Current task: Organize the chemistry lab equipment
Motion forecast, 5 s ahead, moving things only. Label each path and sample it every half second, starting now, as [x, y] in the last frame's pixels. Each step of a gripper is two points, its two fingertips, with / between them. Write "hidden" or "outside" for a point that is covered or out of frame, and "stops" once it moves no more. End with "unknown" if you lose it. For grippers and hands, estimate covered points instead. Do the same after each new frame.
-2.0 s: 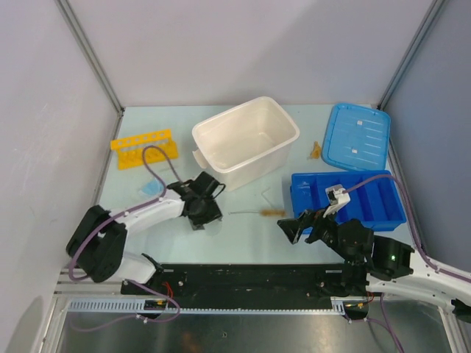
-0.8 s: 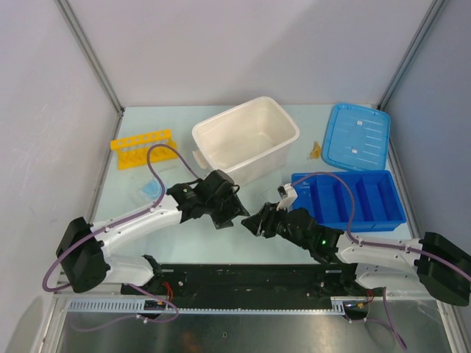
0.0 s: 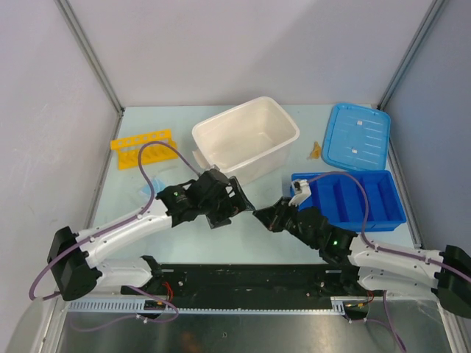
clear petri dish: [249, 214] [291, 197] [307, 193] [308, 201] [308, 208] [308, 210] [308, 210] hidden hidden hidden hidden
test tube brush: [258, 213] [258, 213] [258, 213] [258, 213] [258, 213] [258, 213] [258, 213] [258, 213] [258, 213] [256, 220] [248, 198]
bagged blue face mask: [153, 189] hidden [158, 192] [158, 192] [158, 192] [163, 197] [167, 201] stops
robot's left gripper: [231, 221]/[253, 209] [216, 179]/[243, 182] [183, 175]/[211, 184] [169, 171]/[199, 177] [166, 171]/[196, 176] [161, 171]/[192, 175] [136, 174]/[168, 170] [134, 174]/[166, 170] stops
robot's right gripper: [255, 211]/[255, 211] [297, 189]/[297, 189] [313, 194]/[313, 194] [310, 194]/[310, 194] [306, 196]/[312, 197] [298, 181]/[306, 181] [256, 203]/[264, 197] [247, 211]/[257, 200] [245, 219]/[252, 209] [247, 216]/[247, 216] [239, 196]/[239, 196]

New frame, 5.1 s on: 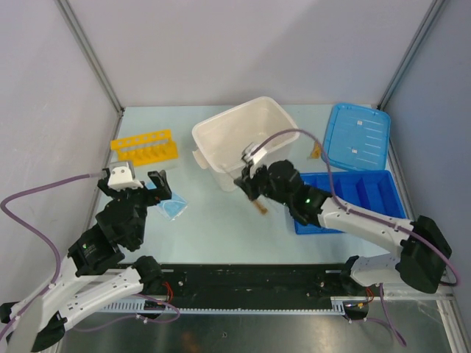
test tube brush: [246, 191] [244, 163] [239, 159] [235, 154] stops
robot's right gripper: [236, 180]/[236, 180] [255, 119]/[255, 119] [248, 120]/[250, 123] [247, 116]/[256, 119] [256, 173]/[266, 170] [265, 198]/[273, 194] [266, 203]/[272, 200] [266, 205]/[273, 202] [263, 209]/[263, 209] [262, 215]/[262, 215] [272, 202]/[272, 202]

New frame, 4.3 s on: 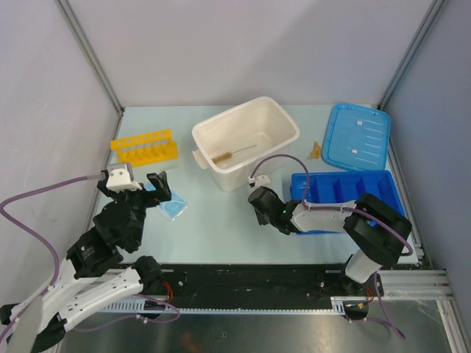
robot's left gripper: [133, 176]/[164, 171] [134, 176]/[164, 171] [134, 175]/[165, 171] [135, 175]/[166, 171] [135, 175]/[166, 171] [136, 175]/[167, 171] [147, 172]/[178, 171] [156, 171]/[185, 169] [151, 192]/[173, 179] [154, 218]/[170, 201] [152, 218]/[167, 203]
robot's right gripper: [261, 213]/[261, 213] [264, 206]/[265, 206] [302, 182]/[302, 182] [330, 190]/[331, 190] [329, 195]/[329, 195] [325, 199]/[326, 199] [325, 196]/[329, 197] [307, 174]/[318, 174] [294, 182]/[320, 178] [303, 185]/[329, 180] [303, 185]/[329, 180]

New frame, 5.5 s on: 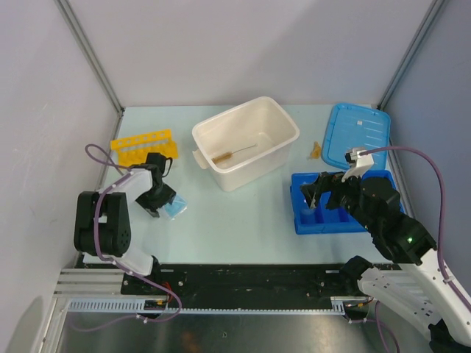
bagged blue face mask: [167, 201] [169, 202] [167, 193] [190, 133] [240, 139] hidden hidden hidden hidden hidden hidden
robot's left gripper: [158, 216]/[169, 204] [165, 210]/[167, 207] [163, 207]/[163, 207] [181, 143]/[181, 143] [231, 140]/[233, 142] [215, 128]/[238, 140] [151, 136]/[178, 132] [122, 195]/[134, 179] [129, 219]/[131, 207] [121, 224]/[121, 215] [122, 228]/[122, 219]
robot's right gripper: [301, 186]/[327, 180] [299, 186]/[325, 180] [299, 186]/[324, 180] [298, 187]/[324, 181] [301, 189]/[326, 183] [304, 192]/[329, 186] [307, 191]/[333, 187] [306, 192]/[332, 188] [303, 194]/[328, 190] [299, 196]/[322, 193] [297, 197]/[320, 194]

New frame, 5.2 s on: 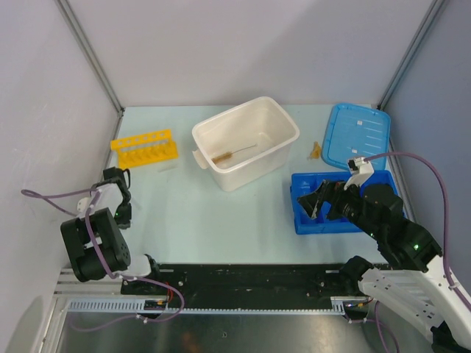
thin straight glass tube: hidden hidden hidden hidden [161, 211] [176, 201] [196, 199] [213, 199] [217, 199] [220, 198] [223, 196]
robot's left gripper: [123, 229]/[123, 221] [125, 229]/[125, 223] [126, 223]/[126, 223] [139, 220]/[139, 220] [161, 214]/[161, 214] [176, 209]/[176, 209] [196, 209]/[196, 209] [211, 207]/[211, 207] [217, 206]/[217, 206] [219, 205]/[219, 205] [221, 206]/[221, 206]
robot's right gripper: [298, 198]/[321, 194] [298, 198]/[321, 194] [298, 198]/[320, 194] [300, 195]/[323, 192] [303, 190]/[327, 187] [286, 188]/[309, 186] [245, 195]/[263, 190] [222, 195]/[231, 189] [224, 190]/[230, 186] [219, 189]/[224, 186] [217, 188]/[217, 188]

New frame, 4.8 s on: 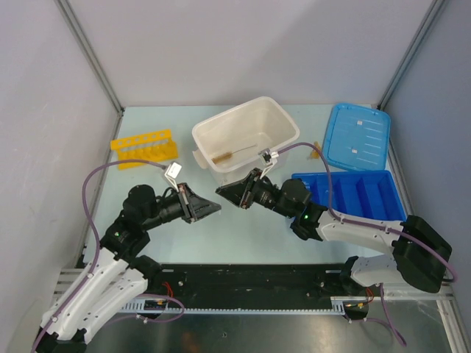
thin straight glass tube: [221, 198] [227, 192] [270, 186] [314, 200] [334, 200] hidden hidden hidden hidden hidden hidden
robot's left gripper: [220, 206]/[220, 206] [219, 204]/[226, 205] [215, 193]/[231, 197] [187, 168]/[212, 171] [169, 162]/[196, 163] [165, 162]/[193, 163] [162, 162]/[190, 162] [145, 170]/[170, 160] [151, 177]/[164, 166] [162, 174]/[169, 165] [167, 179]/[172, 172]
robot's right gripper: [217, 189]/[218, 188] [221, 186]/[221, 186] [276, 168]/[277, 168] [317, 194]/[318, 194] [338, 196]/[339, 196] [334, 201]/[336, 201] [331, 202]/[334, 203] [326, 185]/[332, 186] [320, 182]/[332, 183] [321, 186]/[333, 187] [321, 187]/[335, 188]

